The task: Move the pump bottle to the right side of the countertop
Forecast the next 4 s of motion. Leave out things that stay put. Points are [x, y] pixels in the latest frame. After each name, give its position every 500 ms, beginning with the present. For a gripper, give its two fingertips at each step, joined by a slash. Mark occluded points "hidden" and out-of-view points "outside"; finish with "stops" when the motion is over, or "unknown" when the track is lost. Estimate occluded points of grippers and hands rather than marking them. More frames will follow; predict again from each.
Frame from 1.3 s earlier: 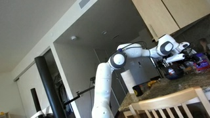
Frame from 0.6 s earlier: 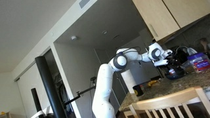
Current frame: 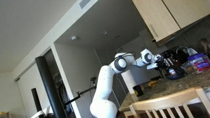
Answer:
small bottle with white and red label: [172, 71] [172, 71] [172, 71] [172, 71] [172, 72] [173, 72] [176, 71] [178, 71] [179, 70]
dark blue bowl: [175, 74] [175, 74] [175, 74] [175, 74] [175, 74] [176, 74] [179, 73] [181, 73] [183, 73]
black robot gripper: [167, 65]/[163, 68] [168, 65]/[165, 68] [171, 65]/[166, 68] [170, 64]/[166, 67] [172, 65]/[168, 69] [175, 68]/[172, 71] [177, 67]/[173, 71] [178, 67]/[175, 71] [179, 67]/[176, 70]

